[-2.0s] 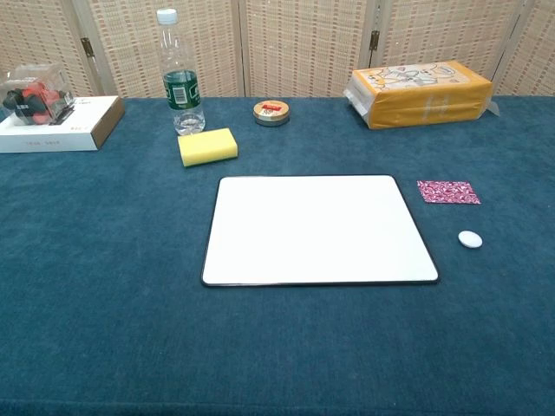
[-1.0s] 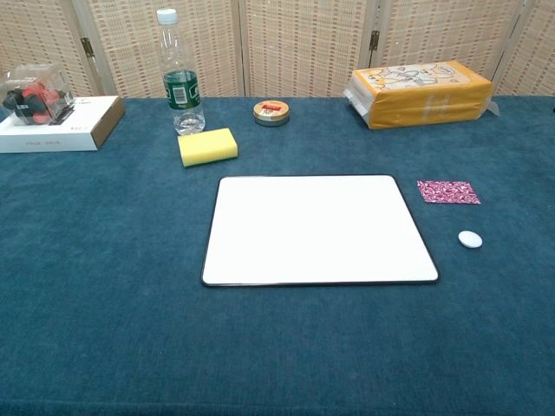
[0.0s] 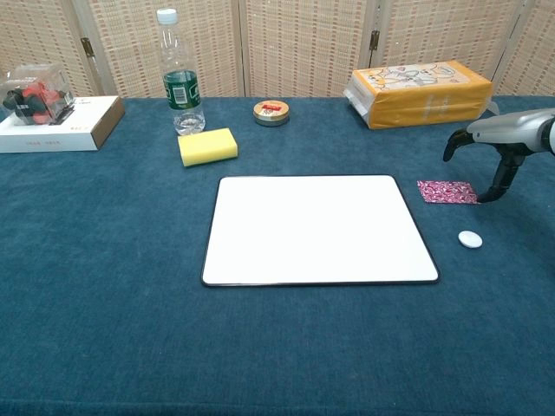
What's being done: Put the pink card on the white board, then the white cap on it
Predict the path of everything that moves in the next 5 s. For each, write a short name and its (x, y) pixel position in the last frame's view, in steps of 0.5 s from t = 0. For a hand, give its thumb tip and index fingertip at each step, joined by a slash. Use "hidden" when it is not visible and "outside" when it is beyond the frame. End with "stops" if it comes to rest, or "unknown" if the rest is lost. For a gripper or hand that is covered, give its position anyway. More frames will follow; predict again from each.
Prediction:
pink patterned card: (448, 192) (448, 192) (448, 192) (448, 192) (447, 192) (442, 186) (397, 175) (363, 180) (350, 199) (349, 206) (349, 206)
robot hand: (479, 199)/(446, 159) (466, 203)/(438, 169) (457, 205)/(435, 177) (454, 205)/(433, 179) (451, 204)/(433, 179) (447, 196)/(430, 175) (402, 183)/(386, 163) (371, 193)/(351, 168) (371, 203)/(337, 159) (423, 210)/(380, 161) (499, 234)/(459, 197)

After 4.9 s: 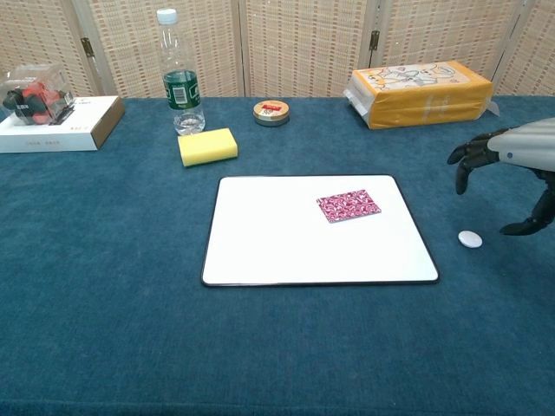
white round cap: (470, 239) (470, 239) (470, 239) (470, 239) (470, 239) (471, 241) (473, 243) (468, 233) (424, 193) (350, 194) (359, 197)
robot hand: (502, 231)/(460, 192) (487, 246)/(457, 217) (490, 250)/(460, 222) (484, 251)/(456, 224) (483, 251)/(462, 229) (481, 250)/(464, 231) (480, 253)/(465, 235) (474, 244)/(460, 225) (428, 203)/(416, 185) (352, 203)/(343, 187) (363, 204)/(348, 183)

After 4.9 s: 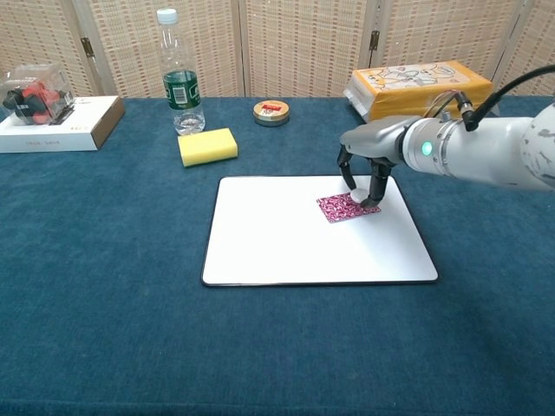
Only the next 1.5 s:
robot hand: (363, 205)/(353, 188) (363, 204)/(331, 163) (416, 172)/(377, 109) outside

